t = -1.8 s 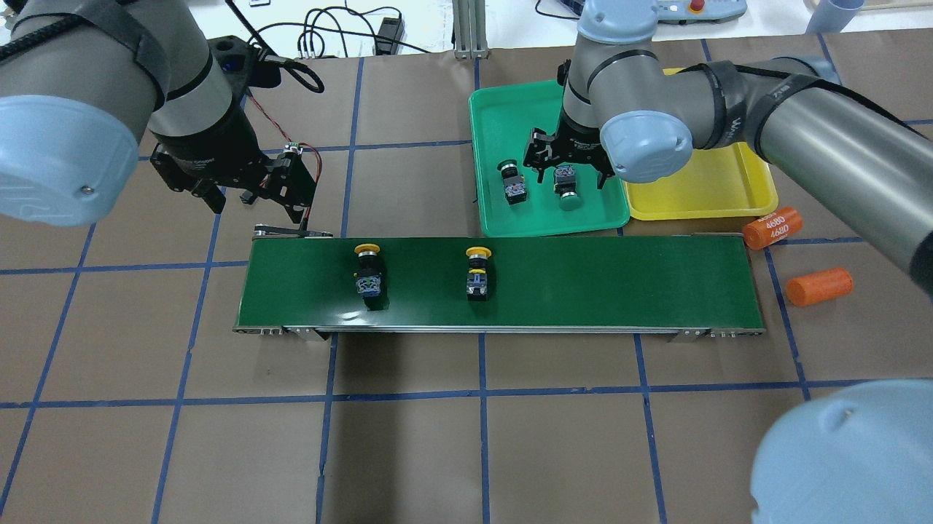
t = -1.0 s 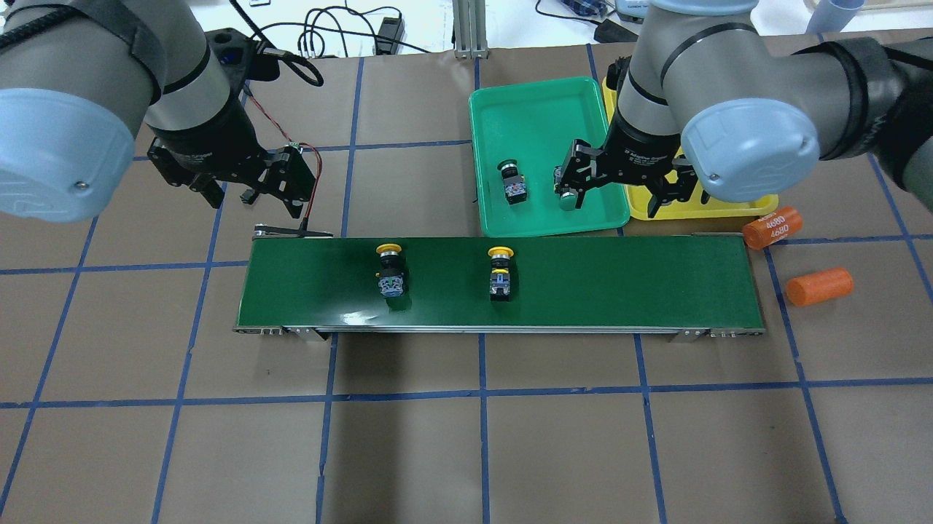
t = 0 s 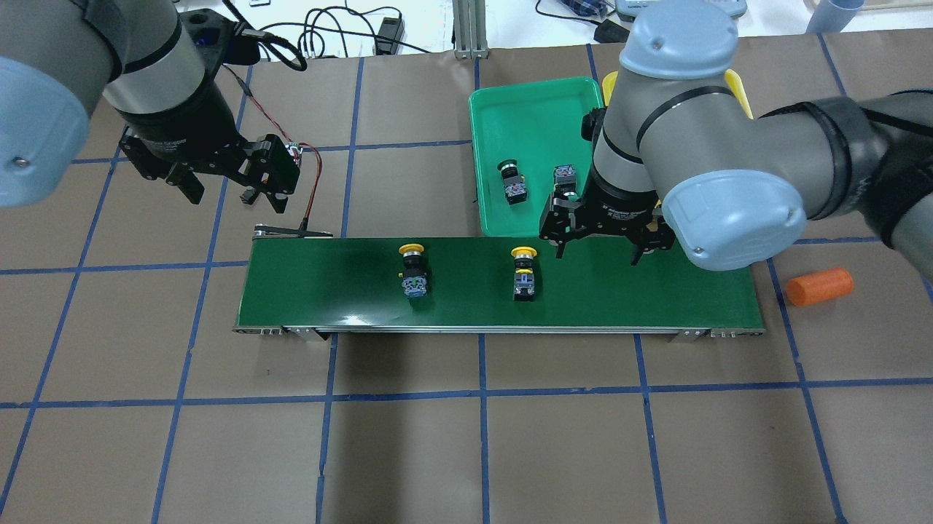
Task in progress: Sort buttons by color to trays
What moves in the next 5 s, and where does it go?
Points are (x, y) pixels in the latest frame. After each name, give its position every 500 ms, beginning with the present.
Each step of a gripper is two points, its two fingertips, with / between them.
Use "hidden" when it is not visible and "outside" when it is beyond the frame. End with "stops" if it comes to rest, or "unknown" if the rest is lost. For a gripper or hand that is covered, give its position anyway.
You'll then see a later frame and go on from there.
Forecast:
yellow-capped black push button: (525, 274) (533, 274) (546, 274) (557, 274) (571, 259) (627, 201) (703, 171) (716, 182) (717, 183) (717, 183) hidden
yellow-capped black push button: (414, 271) (422, 271) (434, 271) (447, 271) (458, 271) (466, 271) (478, 271) (488, 271) (497, 271) (511, 271) (522, 271)
robot's left gripper: (204, 197)/(281, 205) (202, 194)/(281, 194) (218, 193)/(293, 192) (199, 192)/(271, 191) (205, 191)/(276, 187) (208, 195)/(278, 192) (208, 198)/(278, 195) (207, 198)/(277, 195) (204, 196)/(275, 193) (198, 192)/(270, 188) (187, 192)/(260, 191)
robot's right gripper: (562, 253)/(629, 260) (530, 254)/(592, 259) (527, 269)/(585, 273) (538, 281)/(578, 283) (558, 268)/(579, 269) (626, 194)/(647, 195) (696, 174)/(716, 174) (712, 183)/(733, 182) (699, 175)/(755, 174) (681, 190)/(745, 188) (628, 251)/(694, 244)

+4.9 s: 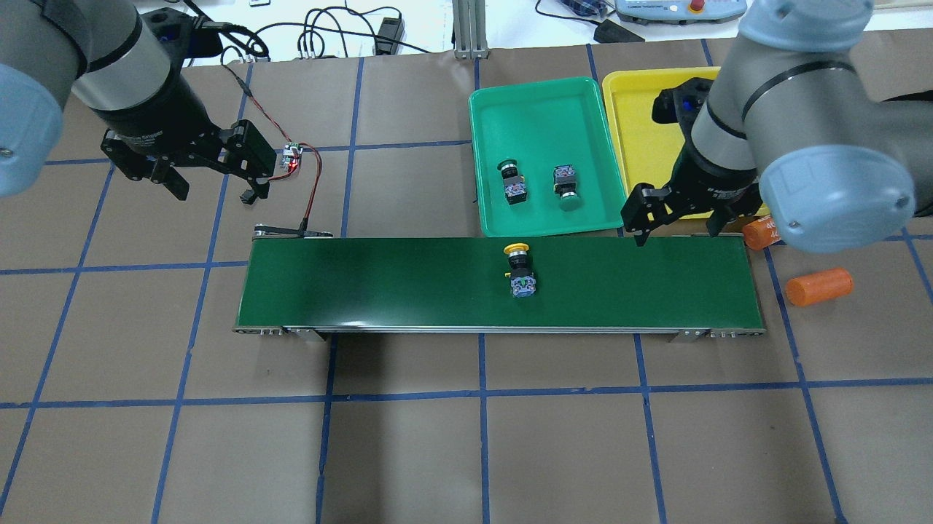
yellow-capped black push button: (520, 271) (534, 271) (547, 271) (559, 271) (569, 271) (581, 270) (627, 188) (669, 162) (682, 168) (690, 178) (691, 179)
robot's left gripper: (188, 193)/(262, 191) (185, 193)/(259, 191) (191, 197)/(264, 196) (184, 216)/(260, 215) (185, 209)/(261, 206) stops
robot's right gripper: (632, 247)/(699, 240) (582, 264)/(645, 258) (547, 274)/(606, 268) (542, 283)/(599, 277) (547, 289)/(600, 284) (569, 285)/(593, 282) (611, 205)/(636, 205) (656, 170)/(679, 170) (676, 179)/(703, 181) (678, 167)/(734, 170) (688, 191)/(762, 193)

